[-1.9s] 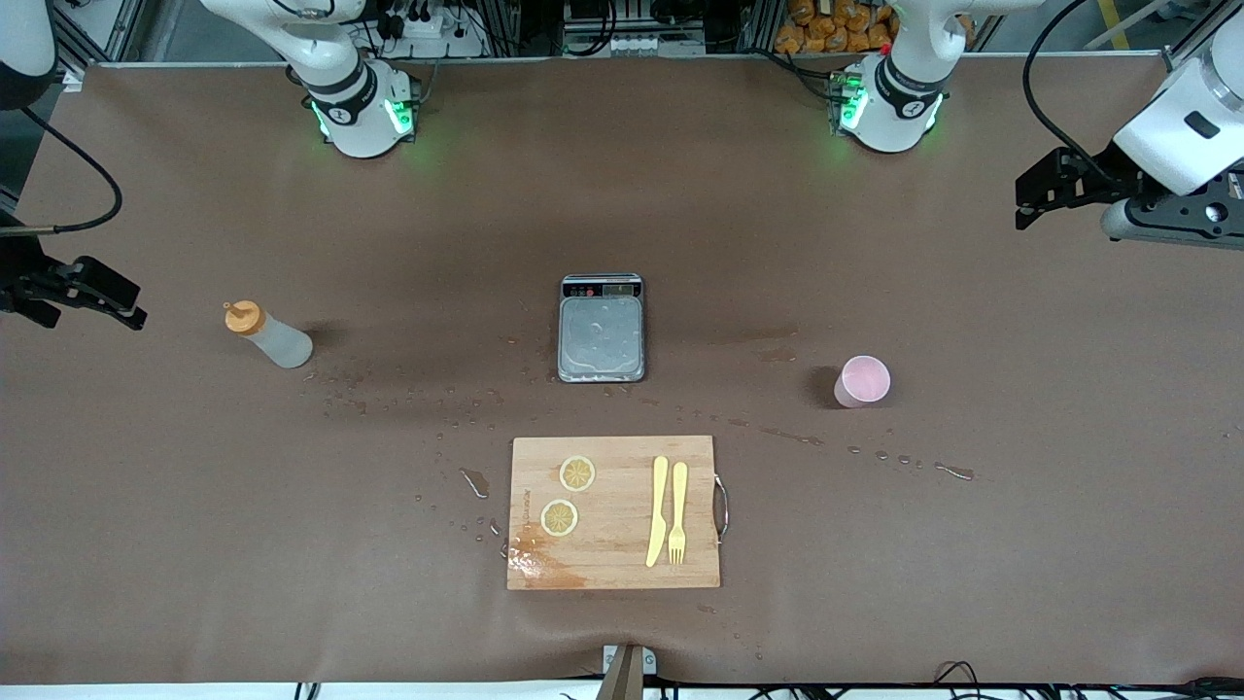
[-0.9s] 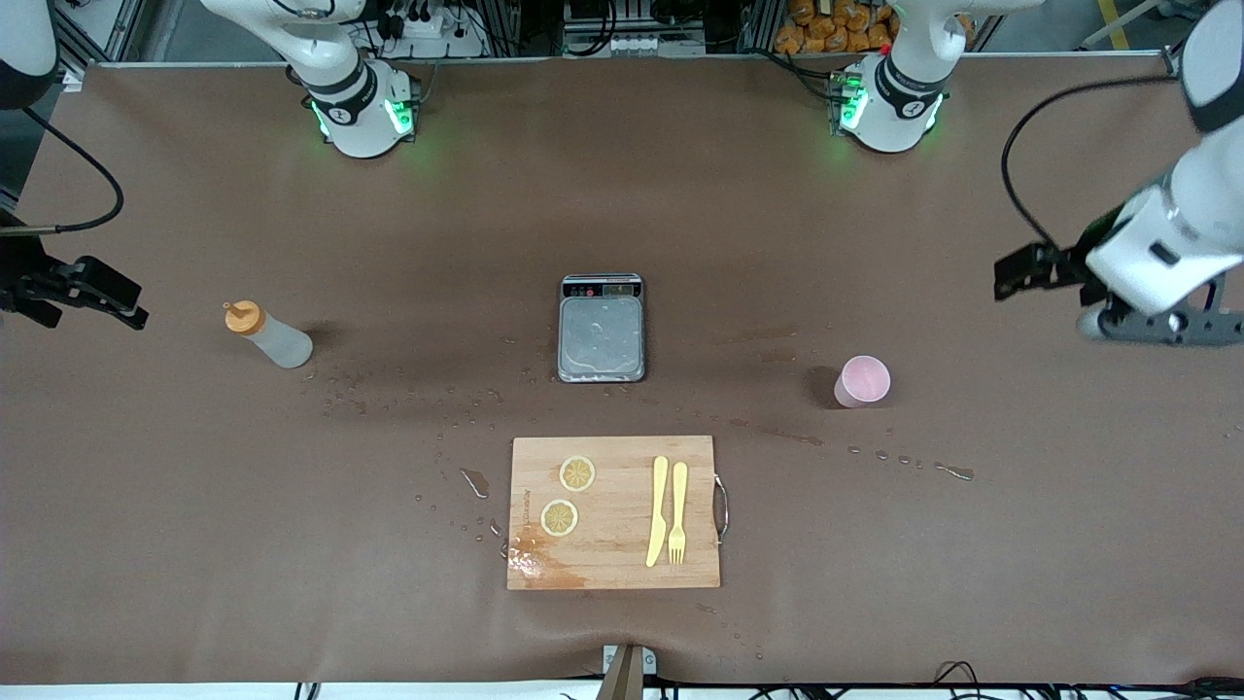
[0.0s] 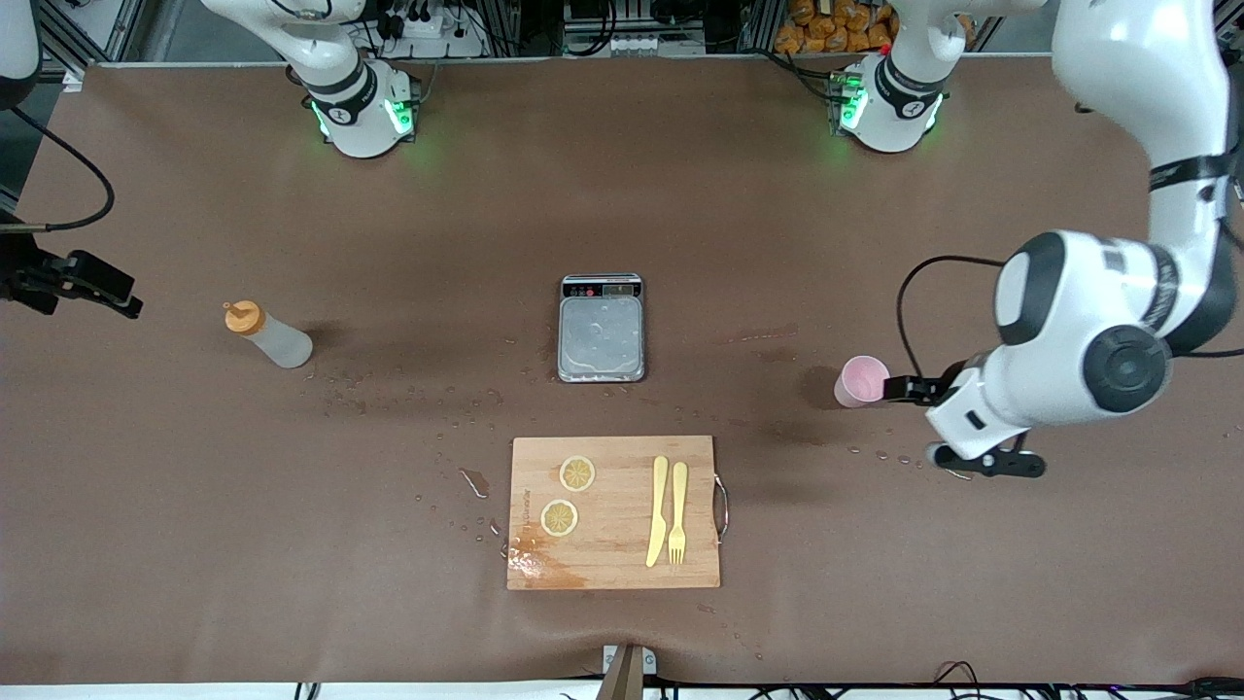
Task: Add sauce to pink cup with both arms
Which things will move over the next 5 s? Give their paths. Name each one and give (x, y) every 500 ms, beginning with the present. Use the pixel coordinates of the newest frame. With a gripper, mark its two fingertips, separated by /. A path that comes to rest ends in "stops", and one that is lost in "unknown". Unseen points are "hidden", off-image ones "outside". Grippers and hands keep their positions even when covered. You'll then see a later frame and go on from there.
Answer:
pink cup: (863, 381) (863, 381) (863, 381) (863, 381) (863, 381) (868, 394) (814, 388) (729, 363) (636, 343) hidden hidden
robot's left gripper: (893, 395)/(956, 402) (862, 390)/(917, 396) (864, 374)/(918, 379) (855, 373)/(904, 379) (867, 379)/(883, 380) (882, 396)/(885, 397) (842, 395)/(844, 395) (745, 363)/(747, 363) (644, 337)/(646, 337) (611, 323)/(613, 323) (598, 328)/(628, 328)
robot's right gripper: (57, 308)/(135, 311) (30, 286)/(101, 297) (34, 277)/(82, 298) (83, 271)/(106, 319) (127, 267)/(139, 319) (162, 277)/(168, 329) (185, 292)/(187, 343) (213, 315)/(209, 365) (242, 319)/(237, 367) (263, 315)/(258, 362) (277, 316)/(274, 362)

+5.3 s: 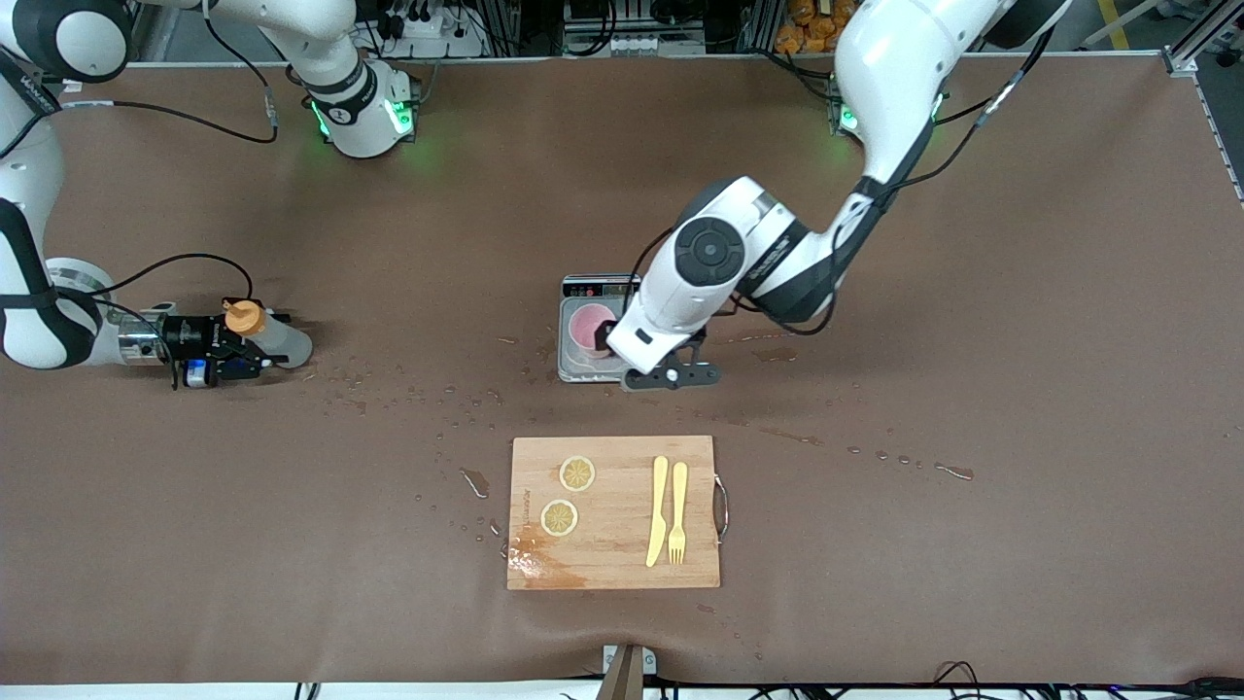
sauce bottle with orange cap: (272, 336) (261, 341) (250, 345) (265, 346) (285, 346) (331, 347) (418, 336) (487, 322) (504, 320) (512, 320) (517, 320)
robot's left gripper: (611, 349)/(666, 346) (756, 375)/(820, 363) (906, 350)/(979, 344) (1022, 273)/(1109, 273) (1040, 232)/(1123, 237) (1026, 242)/(1109, 249) (1035, 250)/(1117, 256) (1037, 245)/(1120, 250) (1022, 251)/(1105, 258) stops
robot's right gripper: (288, 318)/(286, 358) (289, 327)/(288, 351) (271, 334)/(270, 361) (265, 332)/(266, 363) (301, 330)/(302, 364) (350, 328)/(350, 366) (420, 316)/(416, 352) (475, 301)/(467, 335) (495, 303)/(488, 335) (482, 304)/(477, 335) (484, 302)/(480, 328)

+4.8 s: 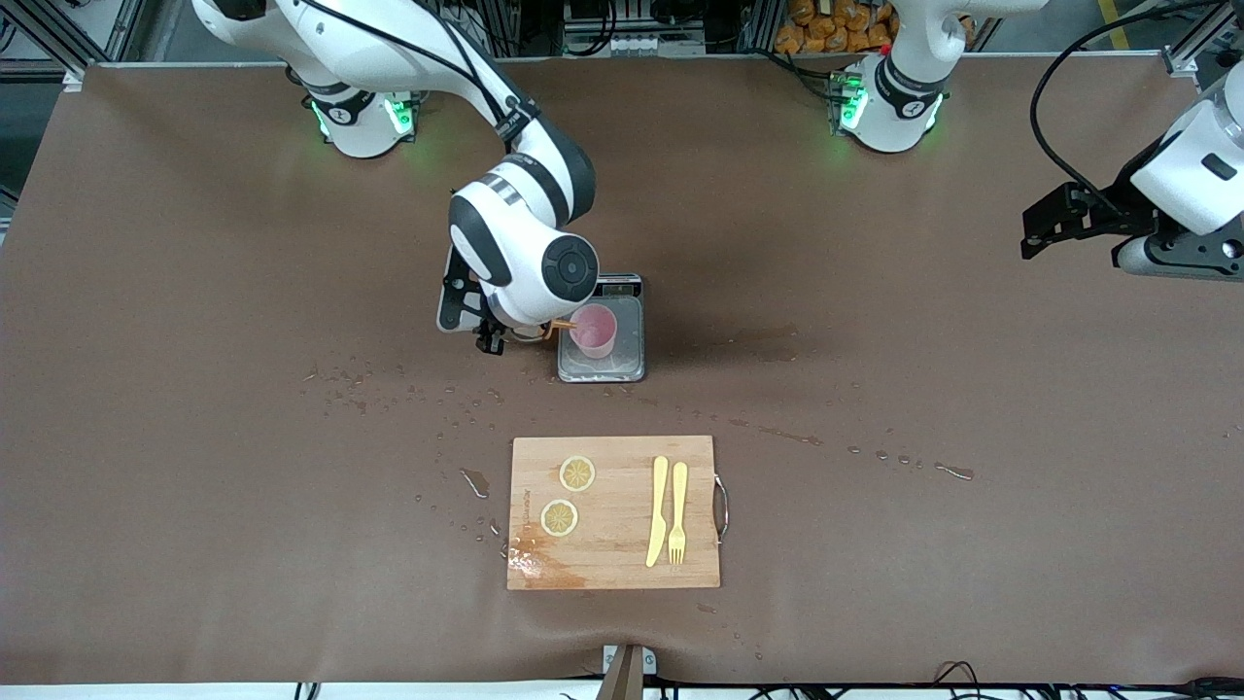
sauce bottle with orange cap: (517, 321) (517, 320) (517, 319) (484, 322) (435, 324) (346, 315) (278, 309) (267, 316) (273, 328) stops
robot's left gripper: (1027, 253)/(1110, 259) (1029, 252)/(1112, 259) (1031, 250)/(1114, 256) (1031, 249)/(1114, 256) (1042, 244)/(1129, 250) (1065, 243)/(1151, 246) (1060, 235)/(1146, 239) (1052, 234)/(1137, 239) stops
robot's right gripper: (483, 300)/(478, 330) (486, 302)/(482, 327) (480, 301)/(478, 326) (470, 312)/(467, 338) (429, 316)/(427, 344) (353, 308)/(356, 335) (289, 296)/(292, 321) (277, 310)/(278, 332) (290, 320)/(291, 340) (256, 319)/(259, 364) (160, 317)/(176, 362)

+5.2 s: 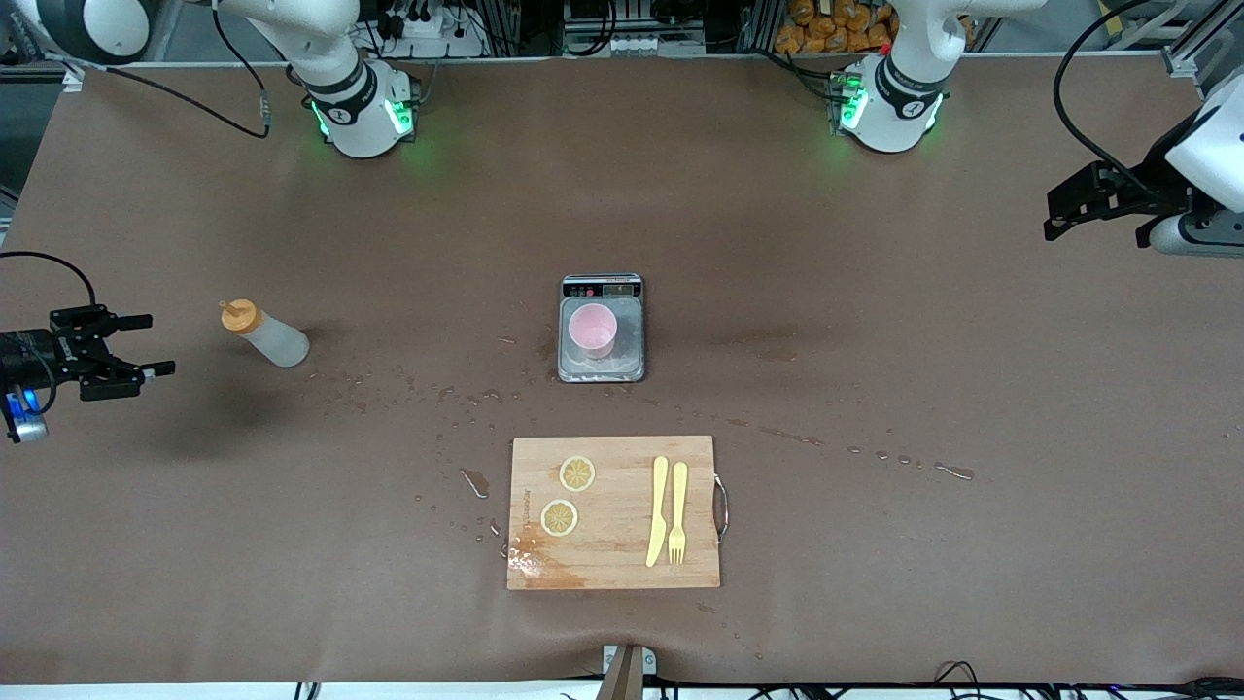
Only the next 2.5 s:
robot's right gripper: (152, 322)/(174, 365) (166, 322)/(204, 357) (86, 351)/(153, 360) (21, 357)/(105, 350) (56, 328)/(140, 318) (46, 333)/(132, 321)

